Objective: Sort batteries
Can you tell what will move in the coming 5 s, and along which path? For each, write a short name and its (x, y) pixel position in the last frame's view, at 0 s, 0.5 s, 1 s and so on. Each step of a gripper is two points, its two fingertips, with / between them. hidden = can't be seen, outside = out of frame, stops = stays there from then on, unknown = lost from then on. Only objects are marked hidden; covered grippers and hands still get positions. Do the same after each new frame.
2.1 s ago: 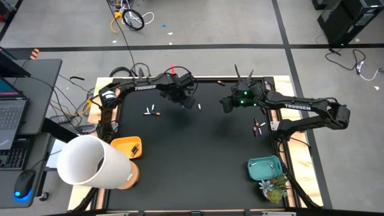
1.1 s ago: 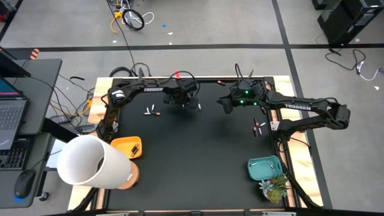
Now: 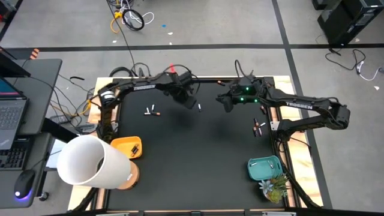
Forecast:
small white battery: hidden (209, 87) (214, 86) hidden hidden hidden hidden hidden hidden hidden (266, 164)
robot's left gripper: (184, 103)/(185, 103) (207, 91)/(207, 91) (217, 88)/(217, 89) (219, 85)/(219, 86) (214, 87)/(216, 89) (205, 92)/(207, 95) (198, 98)/(200, 102) (202, 107)/(203, 112) stops
robot's right gripper: (216, 99)/(217, 97) (215, 85)/(216, 83) (215, 83)/(216, 81) (214, 83)/(214, 83) (216, 88)/(216, 87) (239, 112)/(239, 111) (256, 148)/(256, 148) (264, 163)/(264, 163) (260, 167)/(260, 167) (262, 171)/(266, 169) (261, 155)/(266, 153)

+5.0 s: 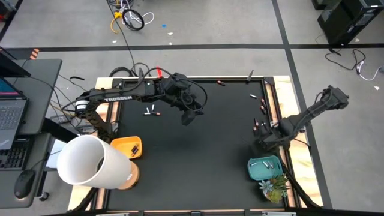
black and copper battery: (255, 131) hidden hidden (255, 131) (256, 132) hidden hidden (217, 91) (216, 89) (214, 90) (205, 91)
robot's left gripper: (202, 108)/(203, 114) (202, 108)/(203, 113) (204, 106)/(205, 111) (203, 107)/(204, 112) (203, 106)/(204, 112) (204, 106)/(205, 111) (202, 104)/(204, 108) (209, 98)/(211, 102) (210, 94)/(212, 98) stops
robot's right gripper: (261, 155)/(266, 153) (251, 145)/(256, 144) (251, 133)/(256, 133) (252, 132)/(257, 131) (252, 133)/(256, 132) (249, 130)/(250, 129) (228, 117)/(228, 116) (216, 88)/(216, 88) (216, 89)/(216, 89) (209, 93)/(210, 92) (208, 96)/(209, 95)

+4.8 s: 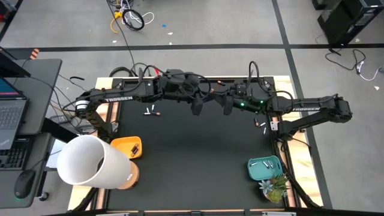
black and copper battery: (212, 92) (194, 91) (167, 110) hidden hidden (138, 151) stops
robot's left gripper: (211, 94)/(212, 96) (201, 90)/(202, 91) (161, 113)/(162, 116) (132, 141)/(132, 142) (130, 145)/(132, 148) (143, 138)/(145, 141) (169, 124)/(170, 126) (179, 125)/(180, 127) stops
robot's right gripper: (209, 95)/(209, 95) (212, 94)/(213, 92) (221, 88)/(224, 87) (221, 92)/(224, 90) (221, 92)/(224, 90) (221, 90)/(224, 88) (227, 111)/(230, 111) (245, 131)/(249, 128) (247, 121)/(251, 118) (257, 112)/(261, 109) (262, 113)/(264, 110)

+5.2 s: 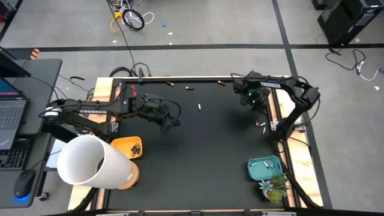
black and copper battery: (256, 122) hidden hidden hidden hidden (233, 107) (228, 105) (226, 104) (226, 104) hidden hidden
robot's right gripper: (260, 115)/(262, 111) (265, 121)/(265, 116) (257, 129)/(259, 125) (255, 127)/(258, 124) (246, 121)/(249, 119) (233, 105)/(235, 102) (223, 103)/(226, 101) (220, 100)/(222, 97) (223, 103)/(222, 100) (227, 106)/(226, 103) (226, 110)/(226, 108)

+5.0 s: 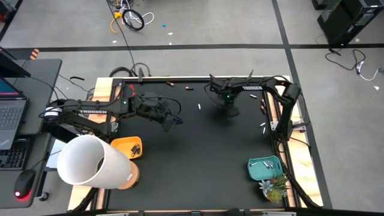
black and copper battery: hidden (218, 107) (213, 109) (211, 106) (210, 103) (209, 102) (209, 102) (208, 101) (207, 106) (206, 109) hidden
robot's left gripper: (182, 121)/(183, 122) (182, 120)/(183, 121) (182, 115)/(183, 117) (184, 113)/(185, 115) stops
robot's right gripper: (226, 110)/(226, 108) (220, 113)/(220, 113) (211, 102)/(211, 102) (210, 108)/(211, 105) (209, 107)/(210, 100) (209, 103)/(209, 98) (208, 101)/(209, 98) (209, 102)/(209, 102) (209, 103)/(209, 103) (208, 113)/(209, 109) (208, 117)/(208, 113)

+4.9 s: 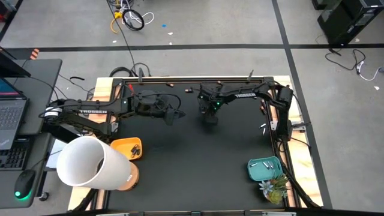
black and copper battery: hidden (204, 115) (205, 112) (205, 109) (206, 107) (207, 106) (208, 105) (205, 104) (200, 99) (198, 101) (196, 102)
robot's left gripper: (185, 113)/(186, 114) (185, 113)/(186, 114) (185, 113)/(186, 114) (185, 113)/(186, 114) (184, 113)/(186, 114) (184, 114)/(186, 114) (184, 114)/(186, 114) (185, 114)/(186, 115) (187, 102)/(188, 104) (190, 98)/(191, 99) (193, 100)/(194, 100)
robot's right gripper: (207, 117)/(207, 112) (208, 118)/(208, 117) (206, 113)/(206, 113) (204, 111)/(205, 107) (203, 108)/(204, 105) (208, 109)/(208, 108) (207, 108)/(208, 107) (206, 106)/(206, 105) (199, 99)/(199, 98) (198, 101)/(199, 100) (196, 104)/(196, 103)

